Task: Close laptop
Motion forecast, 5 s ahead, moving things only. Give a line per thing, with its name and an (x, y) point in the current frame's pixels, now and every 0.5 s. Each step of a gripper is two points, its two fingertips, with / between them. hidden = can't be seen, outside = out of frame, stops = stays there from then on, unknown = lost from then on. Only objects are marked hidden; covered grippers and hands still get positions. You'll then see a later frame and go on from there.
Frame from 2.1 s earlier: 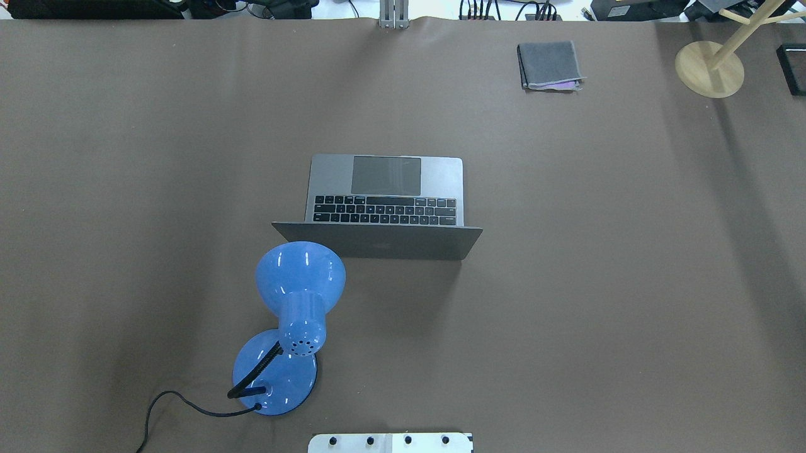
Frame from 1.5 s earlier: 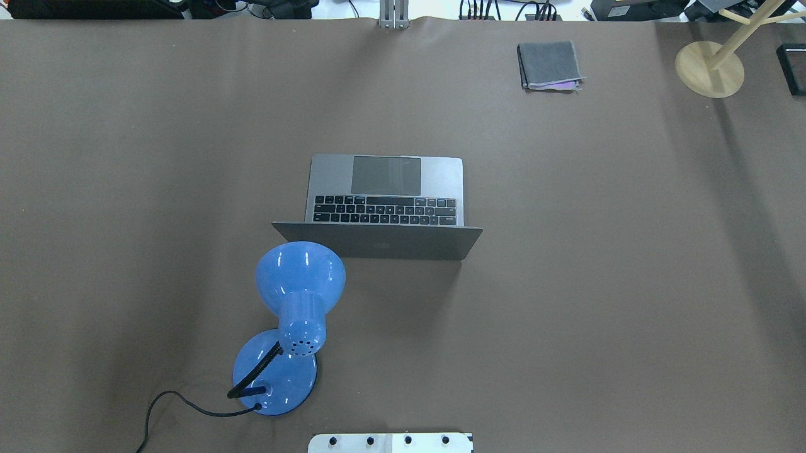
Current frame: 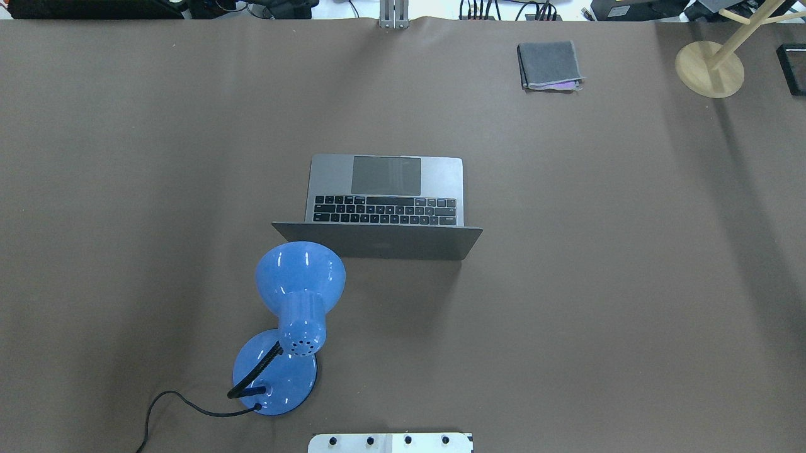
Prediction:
robot's left gripper: outside outside outside outside outside (91, 141)/(119, 135) (175, 165)/(175, 165) (215, 197)/(215, 197) (242, 248)/(242, 248) (261, 282)/(261, 282) (270, 293)/(270, 293)
robot's right gripper: outside outside outside outside (781, 132)/outside (688, 142)/(712, 146) (643, 187)/(643, 187) (580, 263)/(580, 263) (567, 299)/(567, 299) (552, 317)/(552, 317) (529, 327)/(529, 327)

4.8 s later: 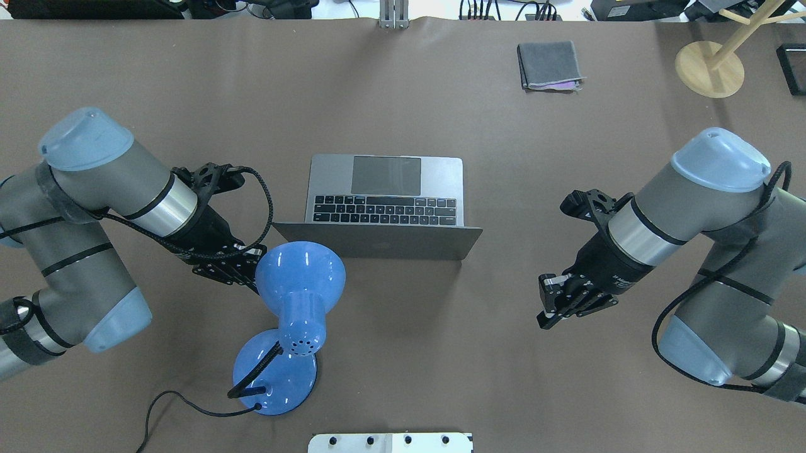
robot's left gripper: (267, 290)/(267, 290) (272, 295)/(272, 295) (287, 296)/(287, 296) (291, 295)/(291, 295) (303, 289)/(303, 289) (304, 271)/(304, 271) (304, 238)/(304, 238) (310, 218)/(310, 218) (312, 196)/(312, 196) (316, 183)/(316, 183) (318, 175)/(318, 175)
robot's right gripper: (541, 323)/(541, 323) (505, 327)/(505, 327) (485, 308)/(485, 308) (474, 282)/(474, 282) (468, 261)/(468, 261) (473, 246)/(473, 246) (469, 238)/(469, 238) (467, 223)/(467, 223) (465, 198)/(465, 198) (461, 184)/(461, 184) (458, 175)/(458, 175)

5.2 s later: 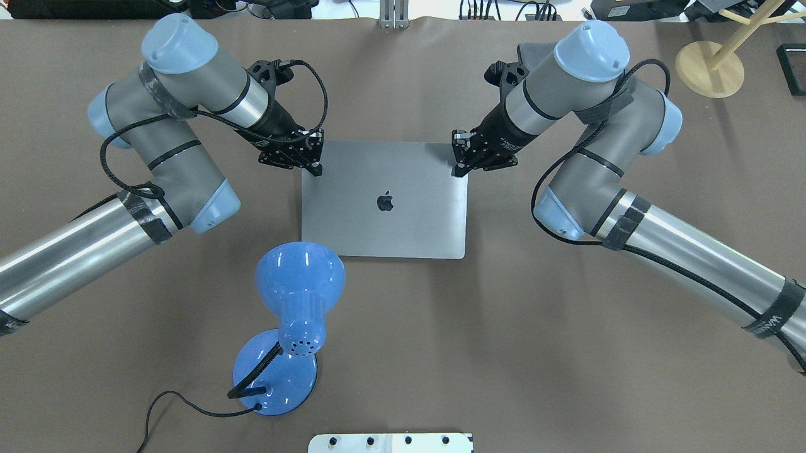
robot's left gripper: (319, 172)/(319, 172) (317, 172)/(317, 172) (323, 172)/(323, 172) (327, 173)/(327, 173) (328, 163)/(328, 163) (308, 136)/(311, 135) (165, 66)/(200, 55) outside/(17, 24) outside outside outside
robot's right gripper: (457, 172)/(457, 172) (452, 167)/(452, 167) (451, 168)/(451, 168) (451, 170)/(451, 170) (450, 153)/(450, 153) (481, 115)/(484, 116) (562, 65)/(592, 79) (703, 73)/(745, 70) outside outside outside

